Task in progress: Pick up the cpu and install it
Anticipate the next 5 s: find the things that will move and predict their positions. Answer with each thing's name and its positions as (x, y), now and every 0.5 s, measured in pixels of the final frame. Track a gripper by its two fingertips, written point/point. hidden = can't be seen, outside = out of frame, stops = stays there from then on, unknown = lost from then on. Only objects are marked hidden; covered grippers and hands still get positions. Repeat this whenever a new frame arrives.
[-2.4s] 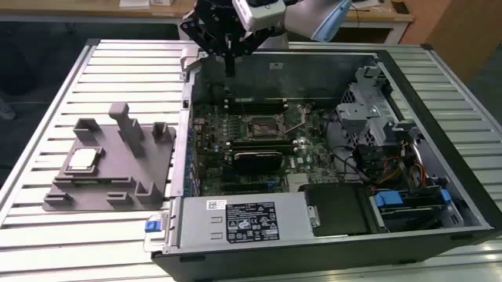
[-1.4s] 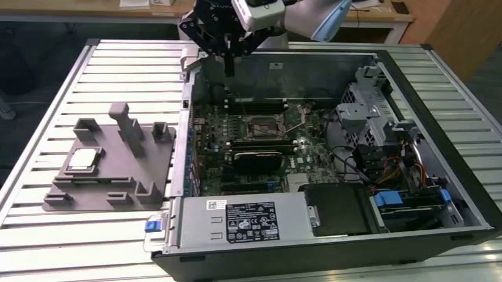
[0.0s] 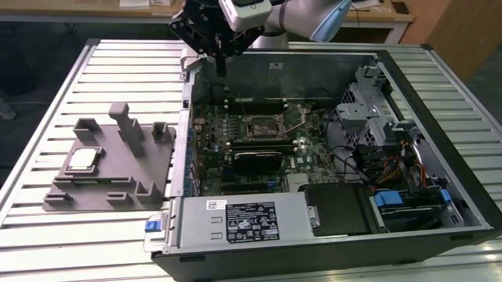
gripper: (223, 79)/(223, 79) (220, 79)/(220, 79) (217, 79)/(216, 79) (213, 79)/(213, 79) (210, 79)/(209, 79) (206, 79)/(205, 79) (202, 79)/(202, 79) (199, 79)/(199, 79) (196, 79)/(196, 79) (194, 79)/(193, 79) (190, 79)/(190, 79)

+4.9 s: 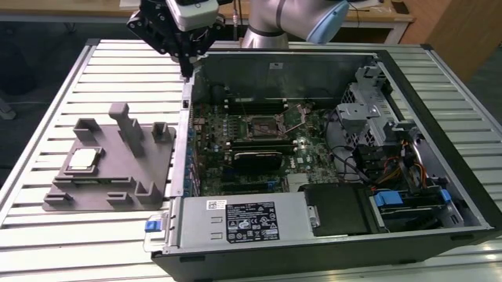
gripper: (191, 79)/(190, 79) (188, 79)/(188, 79) (186, 79)/(185, 79) (184, 79)/(183, 79) (181, 79)/(181, 79) (180, 79)/(179, 79) (178, 79)/(178, 79) (176, 79)/(176, 79) (174, 79)/(174, 79) stops

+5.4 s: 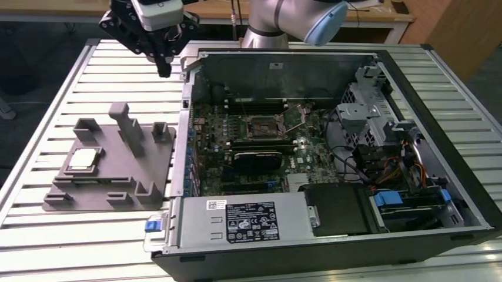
gripper: (169, 79)/(168, 79) (166, 79)/(166, 79) (164, 79)/(164, 79) (162, 79)/(162, 79) (160, 79)/(160, 79) (158, 79)/(158, 79) (156, 79)/(155, 79) (154, 79)/(153, 79) (151, 80)/(151, 79) (149, 79)/(149, 79) (146, 80)/(146, 80)

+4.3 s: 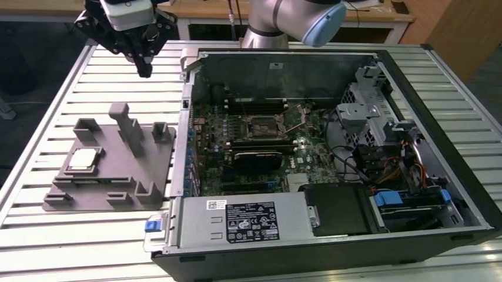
gripper: (150, 80)/(149, 79) (147, 80)/(147, 80) (144, 80)/(144, 80) (142, 80)/(142, 80) (140, 80)/(139, 80) (137, 80)/(137, 80) (135, 80)/(135, 80) (133, 80)/(133, 80) (131, 80)/(131, 80) (129, 81)/(129, 81) (127, 81)/(127, 81)

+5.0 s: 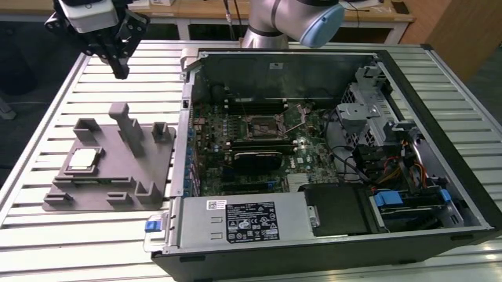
gripper: (127, 81)/(127, 81) (125, 81)/(125, 81) (123, 81)/(123, 81) (121, 82)/(121, 82) (119, 82)/(118, 82) (117, 82)/(116, 82) (115, 82)/(114, 82) (113, 82)/(112, 82) (111, 82)/(110, 82) stops

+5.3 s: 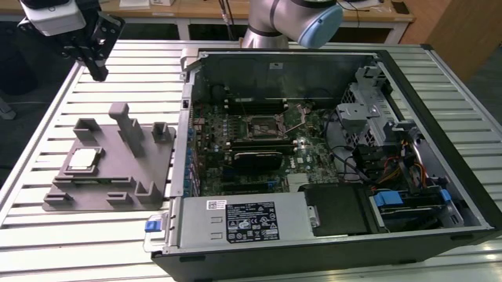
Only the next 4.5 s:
gripper: (106, 83)/(106, 83) (104, 84)/(104, 84) (103, 85)/(103, 85) (101, 86)/(101, 86) (99, 87)/(99, 87) (98, 88)/(97, 88) (96, 88)/(96, 88) (95, 89)/(94, 89) stops

